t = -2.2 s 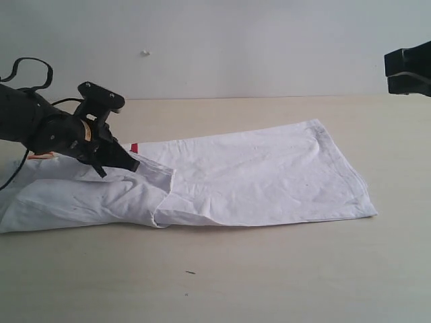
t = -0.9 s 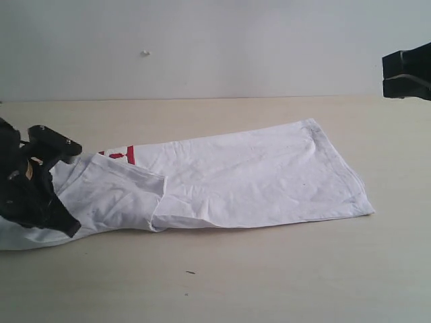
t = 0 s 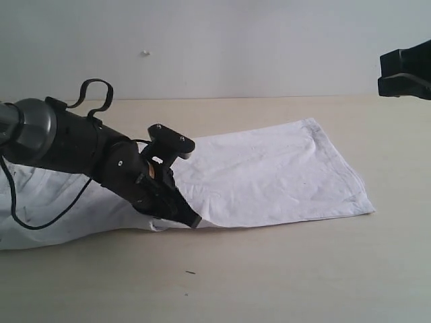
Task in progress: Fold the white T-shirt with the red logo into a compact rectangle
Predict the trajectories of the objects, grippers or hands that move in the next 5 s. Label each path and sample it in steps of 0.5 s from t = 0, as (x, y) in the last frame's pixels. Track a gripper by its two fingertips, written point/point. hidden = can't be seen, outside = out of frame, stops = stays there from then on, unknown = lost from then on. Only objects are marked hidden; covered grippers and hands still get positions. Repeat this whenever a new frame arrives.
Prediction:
white T-shirt with red logo: (195, 186) (195, 186) (195, 186) (195, 186) (196, 186) (198, 182) (214, 175) (251, 172) (264, 182) stops
robot's left gripper: (175, 213)/(176, 213) (60, 149)/(78, 154) outside outside/(15, 194) (19, 197)/(37, 189) (29, 176)/(33, 174) (90, 114)/(94, 112) (215, 73)/(219, 72) (262, 109)/(299, 102) (201, 110)/(229, 112) (141, 97)/(166, 100)
robot's right gripper: (376, 88)/(377, 88) (376, 88)/(376, 88) (375, 88)/(376, 88) (375, 87)/(375, 87) (375, 87)/(375, 87) (373, 87)/(373, 87) (370, 85)/(370, 85) (356, 82)/(378, 84) (359, 67)/(390, 69) (358, 112)/(387, 116) (333, 173)/(358, 177)

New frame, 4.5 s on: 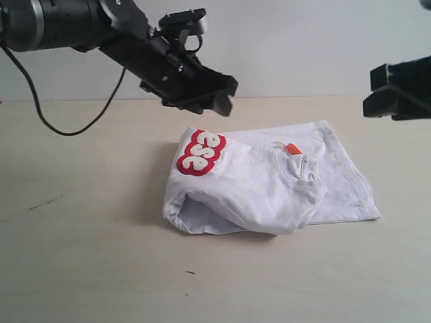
white T-shirt with red logo: (264, 182) (264, 182) (262, 182) (253, 182) (250, 183) (246, 184) (273, 173) (285, 172) (286, 177) (288, 183) (287, 184)
robot's left gripper: (201, 110)/(229, 112) (141, 97)/(166, 100) (128, 107)/(153, 111) (129, 100)/(154, 105) (129, 122)/(153, 127) stops
robot's right gripper: (358, 112)/(387, 116) (333, 173)/(358, 177) (300, 163)/(325, 169) (294, 172)/(311, 177) (288, 177)/(299, 181) (284, 173)/(285, 173) (315, 98)/(316, 98) (366, 112)/(372, 111) (344, 119)/(360, 116) (275, 192)/(275, 192) (284, 172)/(284, 171)

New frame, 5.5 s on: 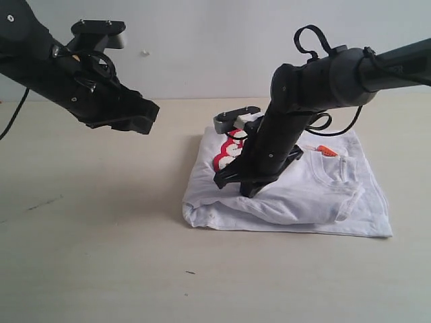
white T-shirt with red logo: (286, 184) (264, 196) (257, 198) (255, 199) (253, 199) (247, 201) (240, 204) (238, 205) (235, 205) (231, 205) (231, 206)
robot's left gripper: (129, 125)/(153, 130) (130, 126)/(154, 132) (127, 114)/(151, 120) (151, 136)/(173, 142) (174, 211)/(175, 211) (156, 241)/(156, 241) (149, 196)/(149, 196) (162, 160)/(163, 160) (166, 197)/(166, 197) (153, 205)/(153, 205) (99, 90)/(100, 90)
robot's right gripper: (245, 196)/(245, 196) (210, 212)/(211, 212) (235, 180)/(236, 180) (267, 188)/(267, 188) (263, 112)/(264, 112) (269, 87)/(269, 87) (270, 87)/(270, 87) (266, 81)/(266, 81) (266, 84)/(267, 83) (270, 75)/(270, 75) (292, 23)/(292, 23)

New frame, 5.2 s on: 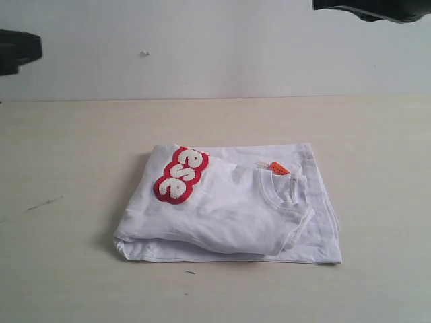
robot's left gripper: (37, 42)/(38, 42) outside outside outside outside outside outside outside outside outside outside

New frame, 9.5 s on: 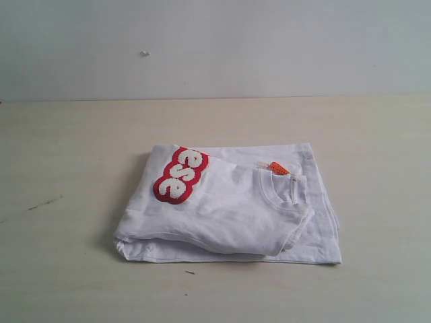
white T-shirt with red logo: (230, 206) (230, 206) (230, 206) (230, 206) (230, 206) (232, 205) (234, 205) (237, 204) (294, 186) (351, 171) (357, 182)
robot's right gripper: outside outside (389, 129)/(424, 140) (314, 179)/(342, 193) (283, 200)/(309, 212) (285, 202)/(311, 213) (282, 209)/(298, 216) (287, 183)/(291, 184) (355, 98)/(360, 97) (430, 101)/outside (415, 112)/outside

